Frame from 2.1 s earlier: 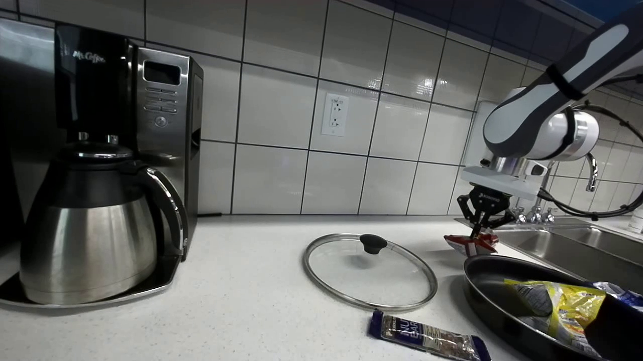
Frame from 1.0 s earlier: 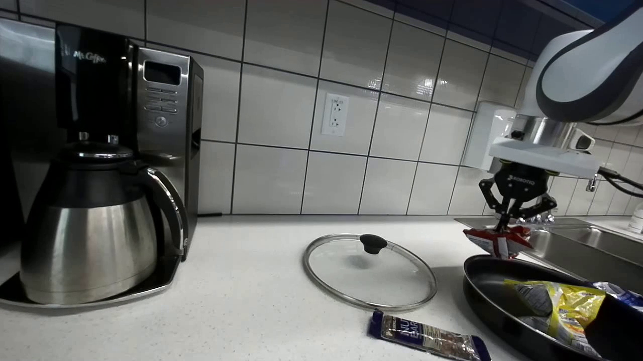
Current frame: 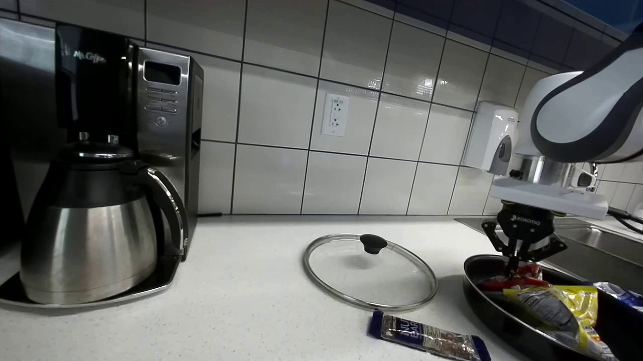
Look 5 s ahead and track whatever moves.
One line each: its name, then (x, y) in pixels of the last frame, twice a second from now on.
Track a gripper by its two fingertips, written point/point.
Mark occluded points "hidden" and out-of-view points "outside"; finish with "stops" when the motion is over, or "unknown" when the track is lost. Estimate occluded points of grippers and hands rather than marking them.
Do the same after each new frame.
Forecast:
gripper: (511, 275)/(510, 275) (516, 283)/(506, 280) (532, 272)/(491, 258) (543, 253)/(490, 235) (587, 247)/(530, 228) outside/(582, 241) outside/(621, 254) outside/(629, 266) outside/(629, 267) outside/(629, 272) outside/(630, 281)

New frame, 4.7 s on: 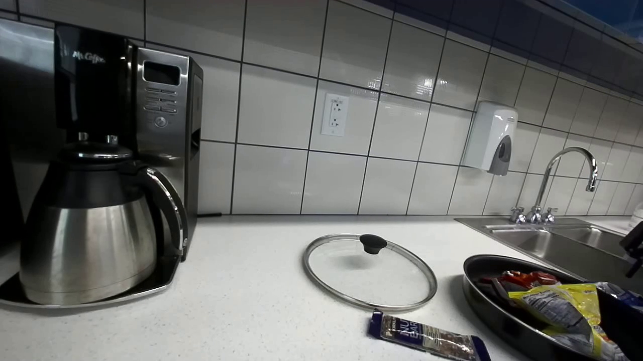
dark blue snack bag: (622, 311) (622, 311) (622, 311) (622, 311) (623, 310) (625, 308) (630, 294) (634, 280) (623, 276) (613, 272) (606, 273)
gripper: outside/(630, 277) outside/(630, 283) outside/(625, 289) outside/(620, 294) outside/(632, 304) (642, 307)/(642, 307) outside outside outside (616, 254)/(616, 254) (610, 262)/(609, 262)

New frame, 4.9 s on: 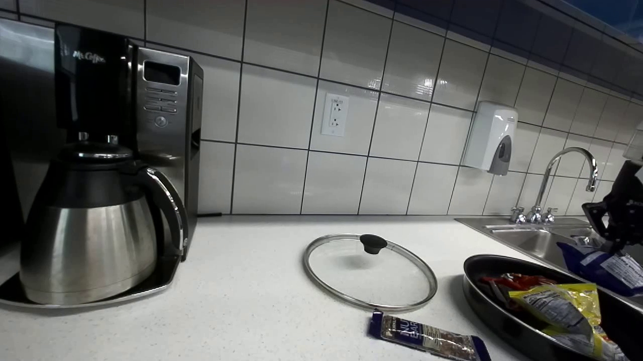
yellow chip bag: (563, 314) (562, 314) (557, 312) (550, 309) (545, 305) stops
dark blue snack bag: (605, 270) (608, 283) (611, 296) (611, 307) (611, 315) (609, 319) stops
gripper: (608, 258)/(608, 258) (613, 270)/(613, 270) (615, 282)/(614, 282) (609, 299)/(609, 299) (605, 309)/(604, 308) (602, 314)/(601, 314) (594, 314)/(593, 313) (594, 315)/(591, 314) (612, 311)/(573, 301) (623, 285)/(562, 269) (614, 262)/(556, 247)

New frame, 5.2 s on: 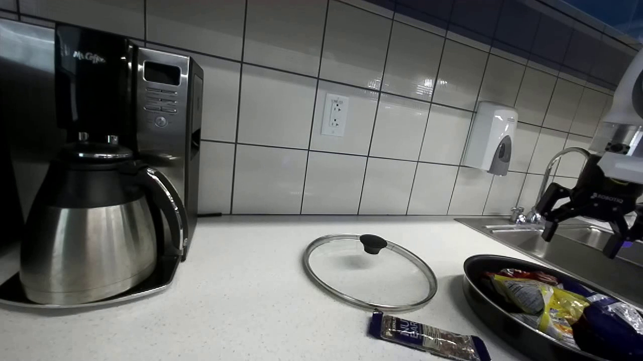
gripper: (606, 256)/(549, 241) (567, 243)/(516, 232) (522, 238)/(475, 230) (482, 241)/(438, 235) (480, 241)/(437, 237) (458, 238)/(419, 236) (426, 234)/(392, 234) (400, 236)/(369, 236) (392, 246)/(362, 248) (385, 246)/(356, 248) (380, 248)/(360, 250)

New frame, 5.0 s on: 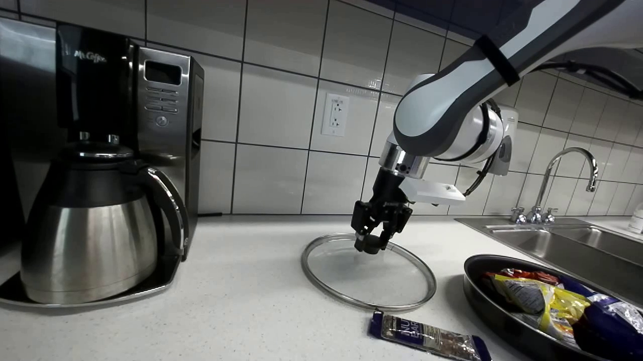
glass lid with black knob: (368, 271) (369, 268) (372, 255) (376, 241) (382, 228) (410, 225) (442, 228) (471, 238) (500, 251) (530, 265) (552, 278)
gripper: (380, 248)/(360, 250) (380, 245)/(360, 247) (378, 236)/(360, 238) (380, 220)/(362, 221) (391, 208)/(373, 208) (418, 203)/(399, 204) (449, 205)/(431, 205) (473, 211)/(457, 211) (506, 220)/(489, 220) (533, 234)/(517, 235) (551, 247)/(534, 248)

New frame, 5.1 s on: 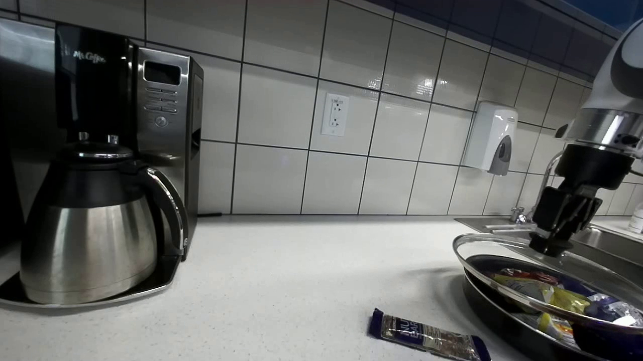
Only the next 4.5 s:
glass lid with black knob: (555, 281) (560, 288) (560, 297) (561, 302) (564, 303) stops
gripper: (554, 250)/(538, 251) (560, 256)/(544, 257) (563, 264)/(547, 265) (564, 270)/(548, 272) (568, 270)/(552, 272) (571, 274)/(555, 276) (570, 275)/(553, 277) (568, 276)/(552, 278) (568, 276)/(551, 278) (570, 274)/(546, 277)

